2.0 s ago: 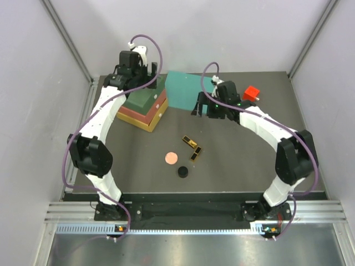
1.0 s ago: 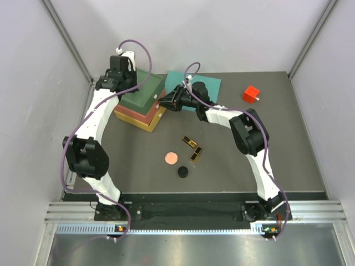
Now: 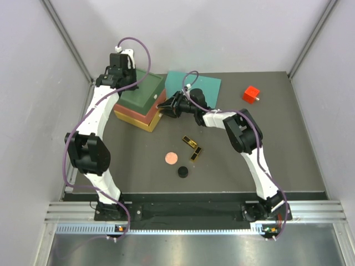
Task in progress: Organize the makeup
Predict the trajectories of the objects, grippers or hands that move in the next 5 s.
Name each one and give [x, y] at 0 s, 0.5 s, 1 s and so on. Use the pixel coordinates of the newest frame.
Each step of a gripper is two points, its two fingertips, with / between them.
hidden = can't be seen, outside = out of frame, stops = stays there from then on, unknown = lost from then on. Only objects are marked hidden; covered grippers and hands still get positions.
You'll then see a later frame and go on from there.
red drawer: [143, 101] [143, 101] [144, 102] [147, 103] [152, 105] stops
robot's right gripper: [158, 107]/[159, 111] [157, 105]/[158, 109] [157, 105]/[157, 106] [161, 106]/[161, 107] [174, 109]/[174, 109] [177, 113]/[177, 113] [175, 109]/[177, 113] [169, 106]/[172, 110] [178, 119]/[185, 121] [172, 149]/[179, 143] [171, 160]/[176, 154]

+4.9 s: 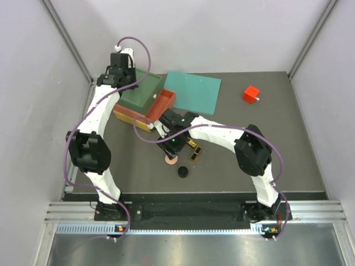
round pink makeup puff: [171, 158] [171, 157] [169, 153] [161, 135] [161, 113] [157, 111] [155, 118] stops
small round black jar: [183, 172] [183, 172] [183, 172] [183, 172] [183, 172] [183, 172] [183, 172] [183, 172] [183, 172] [184, 170] [173, 151]
robot's right gripper: [171, 158]/[176, 152] [171, 163]/[175, 157] [173, 159]/[174, 158] [160, 139]/[161, 138] [164, 112]/[165, 111] [156, 112]/[161, 109] [152, 113]/[166, 106] [175, 137]/[187, 129] [175, 172]/[184, 161] [183, 173]/[187, 167] [173, 160]/[178, 154]

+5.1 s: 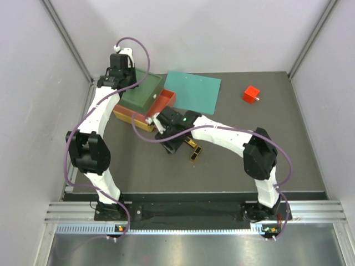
red drawer: [153, 106] [153, 106] [153, 106] [153, 106] [154, 106] [154, 106] [154, 106] [153, 105] [145, 102] stops
small round black jar: [171, 148] [170, 112] [158, 102] [157, 107] [156, 114] [155, 117] [155, 117] [155, 116] hidden hidden hidden
robot's right gripper: [170, 151]/[175, 145] [167, 114]/[173, 111] [154, 103]/[160, 102] [154, 106]/[160, 106] [153, 105]/[161, 105] [172, 94]/[172, 94] [176, 101]/[176, 101] [171, 105]/[171, 105] [157, 103]/[157, 103] [164, 116]/[167, 119] [161, 112]/[163, 117]

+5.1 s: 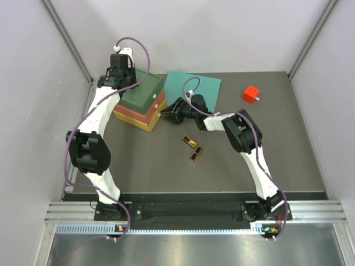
yellow drawer: [144, 110] [144, 110] [144, 110] [144, 110] [151, 113] [157, 115] stops
black and gold lipstick: [190, 142] [190, 142] [190, 142] [190, 142] [190, 142] [190, 142] [190, 142] [190, 142] [189, 142] [189, 142] [183, 134]
robot's right gripper: [161, 112]/[163, 117] [161, 115]/[163, 119] [160, 113]/[160, 117] [158, 115]/[158, 117] [166, 118]/[167, 119] [175, 121]/[175, 123] [178, 117]/[181, 123] [187, 124]/[198, 123] [185, 147]/[194, 141] [191, 146]/[192, 145] [187, 139]/[189, 138]

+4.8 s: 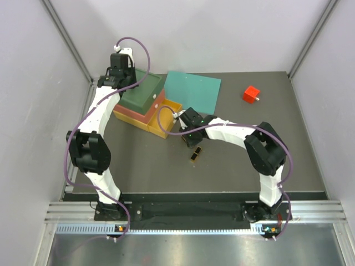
black and gold lipstick: [187, 141] [172, 119] [164, 110] hidden hidden [174, 116] [174, 116] [174, 116] [174, 116] hidden hidden
black and gold lipstick: [196, 154] [196, 154] [196, 154] [196, 154] [196, 154] [196, 154] [196, 154] [195, 154] [192, 153] [179, 136] [166, 122]
robot's right gripper: [190, 144]/[192, 143] [176, 120]/[178, 118] [164, 115]/[166, 114] [167, 117]/[173, 115] [169, 113]/[179, 109] [190, 143]/[203, 131] [191, 154]/[203, 140] [190, 162]/[201, 149] [191, 159]/[198, 151] [174, 135]/[183, 126] [159, 126]/[169, 118]

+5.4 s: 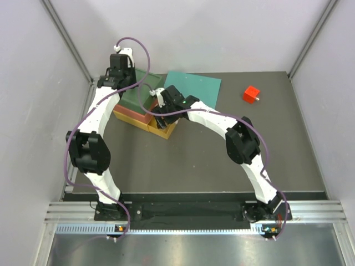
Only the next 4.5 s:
yellow drawer: [161, 117] [161, 117] [161, 117] [161, 117] [159, 116] [144, 110] stops
robot's left gripper: [134, 83]/[134, 83] [134, 83]/[134, 83] [134, 83]/[134, 83] [134, 83]/[134, 83] [134, 83]/[134, 83] [133, 83]/[133, 83] [133, 83]/[133, 83] [125, 85]/[142, 84] [143, 79]/[161, 80] [165, 87]/[181, 92]
robot's right gripper: [160, 126]/[169, 119] [158, 118]/[172, 109] [194, 104]/[197, 105] [187, 117]/[187, 117] [178, 115]/[178, 115] [158, 109]/[158, 109] [172, 118]/[172, 118] [190, 89]/[196, 90] [210, 97]/[228, 99] [237, 109]/[256, 113]

